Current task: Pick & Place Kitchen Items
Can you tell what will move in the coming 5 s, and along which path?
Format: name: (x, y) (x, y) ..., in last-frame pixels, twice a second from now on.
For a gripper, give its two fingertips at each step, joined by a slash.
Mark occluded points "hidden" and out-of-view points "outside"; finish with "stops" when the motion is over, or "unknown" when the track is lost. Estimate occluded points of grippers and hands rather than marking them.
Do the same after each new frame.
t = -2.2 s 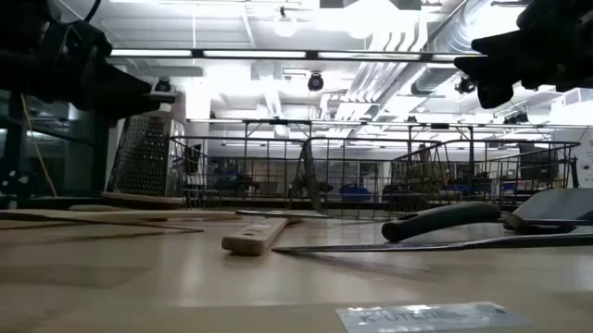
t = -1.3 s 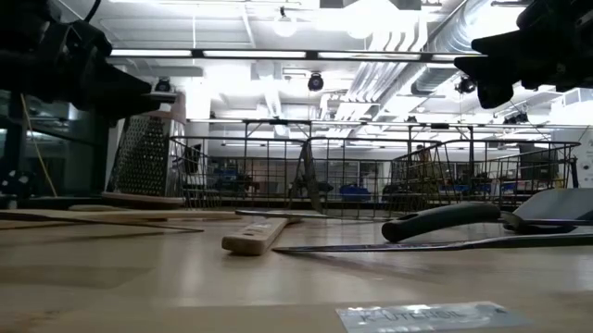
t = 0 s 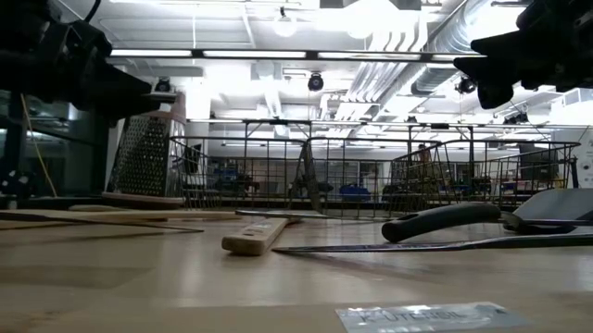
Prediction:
robot's right gripper: (468, 49)/(454, 64) (454, 54)/(447, 74) (446, 66)/(443, 89) (411, 43)/(415, 64) (410, 69)/(423, 87) (452, 143)/(470, 151) (462, 192)/(482, 193) (463, 208)/(480, 206) (465, 209)/(481, 207) (470, 223)/(484, 220) (474, 234)/(488, 231)

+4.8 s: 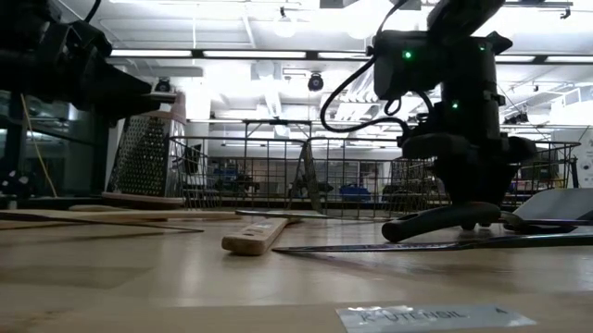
dark-handled knife: (491, 223) (491, 223) (491, 222) (492, 208) (494, 183) (478, 132) (463, 102) (468, 103) (473, 105) (473, 125) (475, 153)
robot's right gripper: (474, 230)/(489, 227) (478, 234)/(487, 233) (483, 234)/(485, 234) (473, 217)/(475, 217) (477, 191)/(479, 191) (453, 142)/(455, 143) (443, 89)/(445, 90) (441, 94)/(443, 94) (464, 106)/(465, 105) (474, 126)/(476, 125) (477, 153)/(478, 152)

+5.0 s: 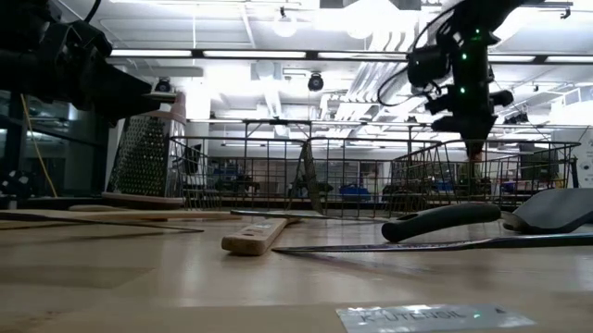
dark-handled knife: (475, 155) (476, 171) (476, 184) (475, 195) (474, 201) (473, 206) stops
robot's right gripper: (477, 154)/(479, 153) (479, 176)/(481, 176) (469, 178)/(470, 177) (481, 201)/(481, 200) (481, 213)/(482, 212) (479, 214)/(481, 212) (477, 214)/(479, 213) (472, 215)/(479, 212) (469, 193)/(476, 190) (460, 161)/(469, 160) (440, 135)/(449, 141)

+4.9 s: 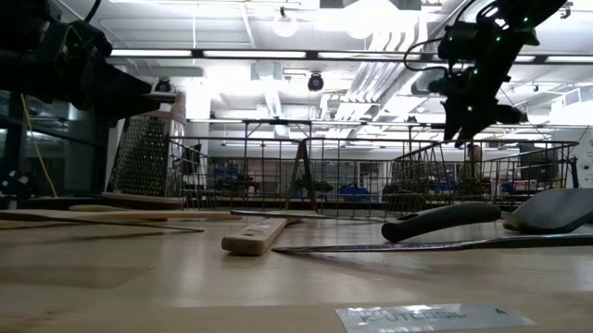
robot's right gripper: (445, 142)/(455, 146) (435, 122)/(443, 131) (443, 106)/(452, 118) (435, 71)/(442, 87) (418, 77)/(425, 101) (382, 15)/(386, 47) (474, 55)/(476, 64) (525, 104)/(520, 125) (580, 169)/(534, 194) (546, 208)/(516, 219) (539, 266)/(513, 263)

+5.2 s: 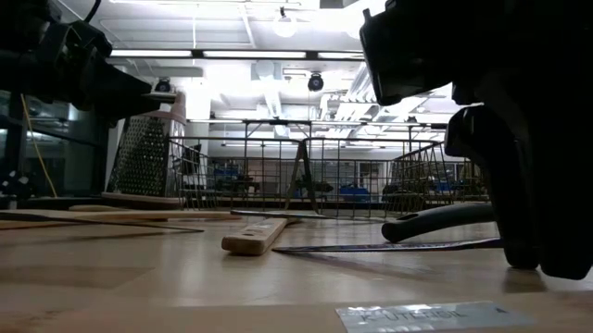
long steel knife: (461, 245) (473, 241) (466, 241) (504, 208) (548, 151) (505, 92) (487, 82) (465, 92) (463, 108) (475, 129) (472, 145)
robot's right gripper: (524, 266)/(503, 261) (515, 266)/(506, 263) (520, 266)/(516, 265) (557, 212)/(552, 212) (554, 164)/(551, 165) (487, 109)/(487, 109) (456, 98)/(458, 97) (449, 105)/(450, 104) (456, 114)/(458, 113) (480, 135)/(482, 134) (479, 150)/(479, 149)

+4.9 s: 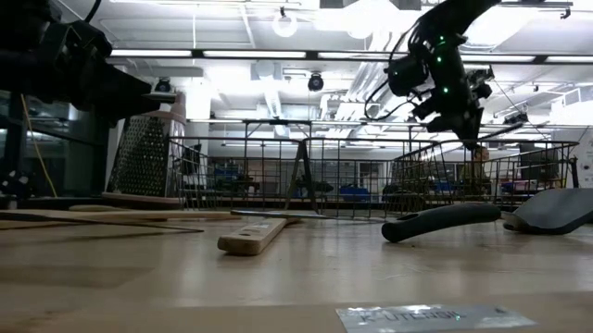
long steel knife: (472, 142) (472, 157) (472, 173) (472, 185) (471, 196) (470, 204) (469, 207) stops
robot's right gripper: (477, 146)/(478, 145) (478, 168)/(479, 167) (473, 180)/(474, 179) (475, 192)/(476, 191) (473, 204)/(474, 203) (470, 207)/(471, 206) (465, 209)/(468, 207) (471, 207)/(475, 204) (467, 190)/(472, 187) (460, 144)/(466, 144) (455, 106)/(460, 109)

